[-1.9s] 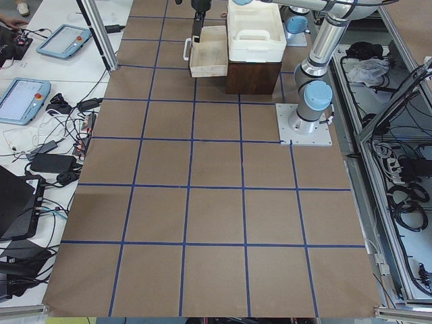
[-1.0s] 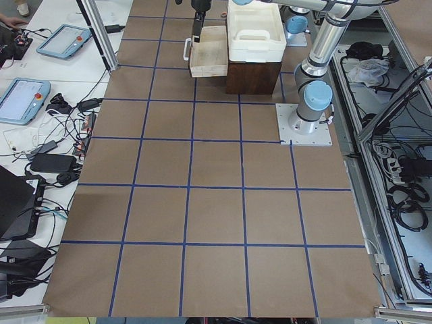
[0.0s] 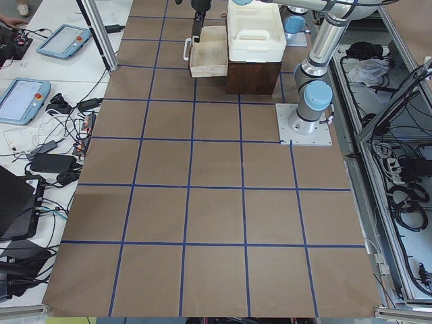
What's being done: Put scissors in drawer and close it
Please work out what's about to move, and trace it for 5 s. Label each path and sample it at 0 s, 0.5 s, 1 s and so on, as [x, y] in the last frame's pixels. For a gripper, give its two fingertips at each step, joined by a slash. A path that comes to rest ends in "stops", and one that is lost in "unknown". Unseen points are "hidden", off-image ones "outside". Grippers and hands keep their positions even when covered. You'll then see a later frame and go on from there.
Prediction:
robot's right gripper: outside outside outside outside outside [233, 1]/outside [234, 7]/[222, 5] [235, 9]/[223, 7] stops

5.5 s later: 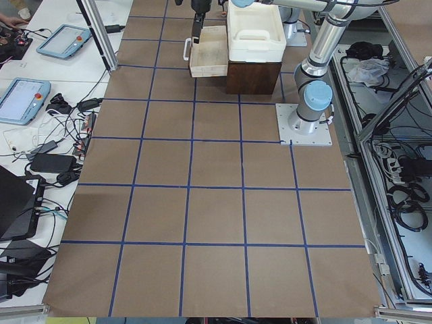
orange-handled scissors: [225, 14] [225, 14] [225, 14] [224, 12] [223, 5] hidden hidden hidden hidden [194, 14] [196, 28]
robot's right gripper: [233, 11]/[225, 10] [233, 10]/[225, 10] [232, 10]/[226, 10] [231, 10]/[227, 10] [229, 4]/[225, 4] outside outside outside outside [201, 11]/[196, 10] [201, 32]/[196, 31]

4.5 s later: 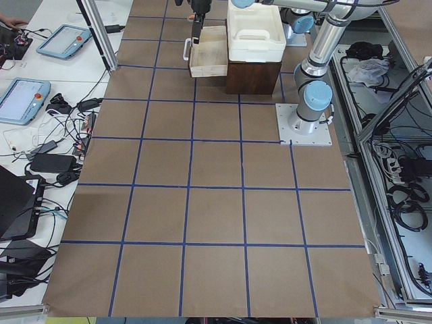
orange-handled scissors: [194, 14] [196, 29] [198, 43] [203, 48] [207, 49] [208, 50] [209, 53] stops
robot's right gripper: [201, 12]/[195, 11] [201, 33]/[196, 32] [202, 43]/[197, 42] [208, 45]/[203, 45] [210, 46]/[205, 46] [212, 46]/[207, 46] [215, 46]/[206, 46] [218, 45]/[202, 44] [216, 41]/[199, 40] [210, 21]/[193, 18] outside

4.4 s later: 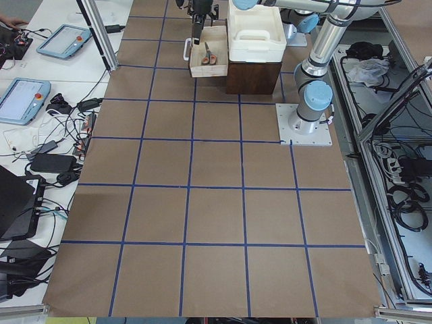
robot's left gripper: [196, 45]/[200, 31] [196, 44]/[199, 30] [188, 41]/[193, 27] [174, 39]/[180, 26] [165, 52]/[171, 39] [163, 65]/[169, 53] [165, 74]/[171, 62] [171, 77]/[177, 65] [177, 77]/[183, 65] [181, 76]/[186, 63] [183, 76]/[189, 63]
robot's right gripper: [211, 27]/[194, 23] [209, 2]/outside outside outside outside outside stops

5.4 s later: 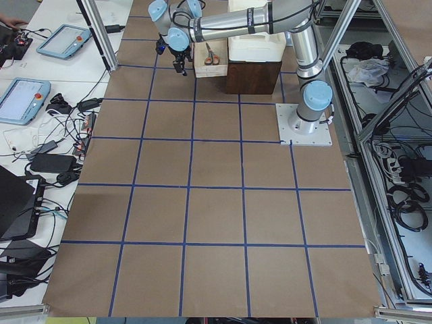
robot's left gripper: [186, 75]/[191, 62] [189, 75]/[194, 62] [191, 75]/[195, 62] [193, 75]/[198, 62] [193, 76]/[197, 62] [186, 75]/[190, 62] [174, 73]/[180, 60] [171, 68]/[176, 56] [177, 64]/[178, 52] [180, 63]/[180, 52] [186, 66]/[187, 55]

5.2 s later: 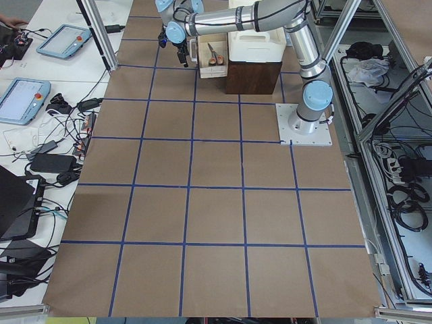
orange-handled scissors: [215, 56] [216, 56] [217, 55] [218, 55] [220, 55] [222, 55] [224, 55] [227, 55] hidden hidden hidden
wooden drawer with white handle: [216, 52] [217, 52] [218, 51] [220, 51] [221, 51] [224, 51] [226, 51] [229, 51] [235, 51] [239, 51] [242, 51]
robot's left gripper: [187, 67]/[188, 56] [189, 66]/[189, 55] [191, 64]/[192, 54] [192, 64]/[193, 53] [194, 64]/[195, 54] [196, 64]/[196, 54] [199, 64]/[200, 54] [202, 63]/[203, 52] [207, 62]/[208, 52] [212, 64]/[213, 54] [216, 64]/[217, 54]

